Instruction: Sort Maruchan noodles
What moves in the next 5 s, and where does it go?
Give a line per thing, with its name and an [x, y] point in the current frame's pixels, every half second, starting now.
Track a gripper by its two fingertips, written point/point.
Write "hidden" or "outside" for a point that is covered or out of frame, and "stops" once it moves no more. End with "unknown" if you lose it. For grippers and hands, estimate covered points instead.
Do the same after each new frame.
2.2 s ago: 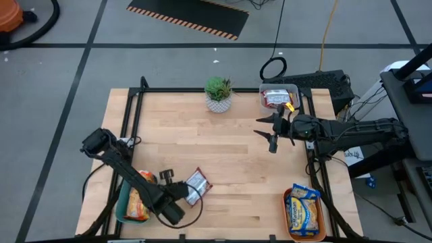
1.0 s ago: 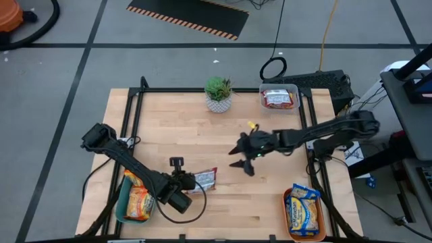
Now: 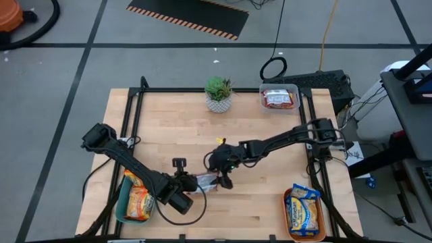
red Maruchan noodle packet: [204, 183] [204, 184] [204, 184] [205, 179] [214, 162] [223, 145] [225, 142] [224, 141] [220, 141] stops
robot's left gripper: [191, 175]/[191, 175] [191, 174]/[191, 174] [192, 173]/[192, 173] [188, 167]/[191, 175] [167, 157]/[175, 167] [169, 160]/[176, 170] [171, 157]/[178, 166] [175, 157]/[182, 167] [176, 157]/[182, 168] [177, 158]/[183, 168] [191, 160]/[195, 171]
robot's right gripper: [210, 184]/[208, 172] [210, 183]/[209, 175] [209, 178]/[209, 175] [209, 173]/[209, 170] [222, 148]/[222, 145] [233, 150]/[233, 148] [237, 152]/[239, 142] [240, 153]/[242, 145] [236, 151]/[237, 146] [234, 148]/[234, 148] [232, 142]/[232, 142]

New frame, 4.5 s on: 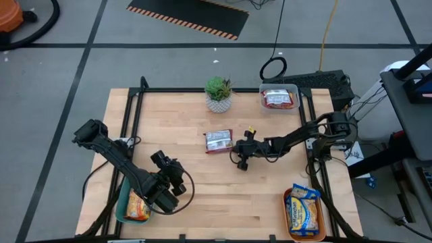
red Maruchan noodle packet: [219, 141] [219, 142] [220, 142] [221, 145] [221, 146] [221, 148] [223, 156] [225, 163] [226, 166] stops
robot's left gripper: [177, 158]/[183, 168] [191, 160]/[195, 171] [208, 153]/[213, 167] [213, 146]/[220, 160] [212, 142]/[219, 153] [215, 149]/[217, 154] [216, 154]/[218, 160] [218, 161]/[220, 168] [221, 164]/[222, 171] stops
robot's right gripper: [234, 148]/[234, 148] [232, 142]/[232, 142] [228, 146]/[228, 146] [228, 148]/[228, 148] [227, 150]/[227, 150] [231, 152]/[231, 150] [233, 158]/[235, 146] [229, 170]/[228, 156] [228, 175]/[226, 163] [227, 171]/[226, 164] [227, 170]/[226, 164]

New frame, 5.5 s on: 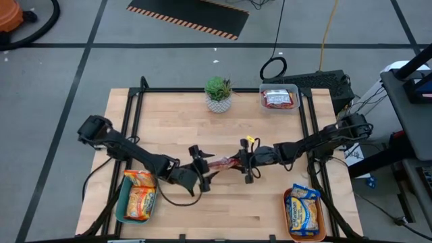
red Maruchan noodle packet: [223, 164] [233, 137] [247, 111] [259, 96] [269, 89] [274, 87] [276, 88] [277, 89] [277, 91] stops
robot's left gripper: [216, 156]/[220, 171] [202, 156]/[207, 171] [201, 156]/[206, 172] [201, 156]/[206, 172] [201, 156]/[206, 172] [201, 156]/[206, 172] [201, 158]/[206, 174] [201, 160]/[205, 176] [201, 159]/[206, 175] [201, 157]/[205, 173] [197, 144]/[201, 161]
robot's right gripper: [228, 166]/[227, 160] [236, 141]/[238, 135] [252, 110]/[255, 105] [260, 97]/[262, 93] [271, 86]/[273, 83] [275, 83]/[277, 82] [274, 84]/[277, 83] [277, 85]/[281, 84] [280, 86]/[286, 84] [280, 89]/[288, 85] [282, 88]/[290, 82]

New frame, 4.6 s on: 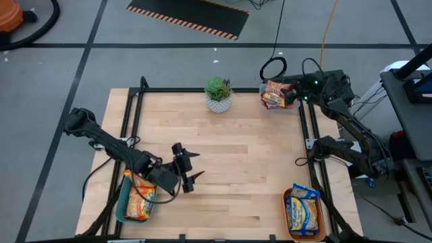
robot's left gripper: [200, 155]/[205, 171] [195, 140]/[200, 157] [196, 138]/[200, 156] [196, 139]/[199, 151] [186, 139]/[186, 140] [182, 133]/[183, 135] [182, 132]/[183, 133] [182, 131]/[183, 132] [178, 128]/[178, 129] [173, 128]/[173, 129] [170, 128]/[170, 129]
robot's right gripper: [281, 87]/[289, 83] [282, 89]/[290, 83] [279, 106]/[281, 97] [276, 116]/[276, 113] [269, 120]/[269, 120] [269, 114]/[269, 114] [264, 120]/[264, 120] [264, 122]/[264, 122] [264, 124]/[264, 124] stops

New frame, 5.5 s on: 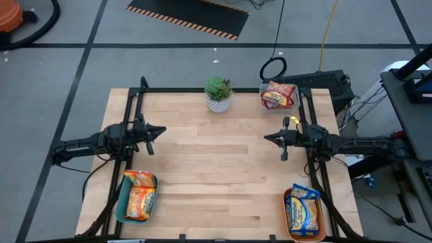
robot's left gripper: [166, 128]/[167, 129] [166, 129]/[167, 130] [167, 130]/[167, 131] [167, 134]/[168, 135] [169, 140]/[169, 141] [169, 140]/[169, 141] [169, 140]/[169, 141] [169, 140]/[169, 141] [169, 140]/[169, 141] [169, 136]/[169, 137] [170, 136]/[170, 137]
robot's right gripper: [264, 136]/[264, 136] [270, 141]/[270, 141] [271, 136]/[271, 136] [271, 137]/[271, 137] [271, 140]/[271, 140] [271, 140]/[271, 140] [270, 137]/[270, 137] [270, 145]/[270, 145] [271, 150]/[271, 150] stops

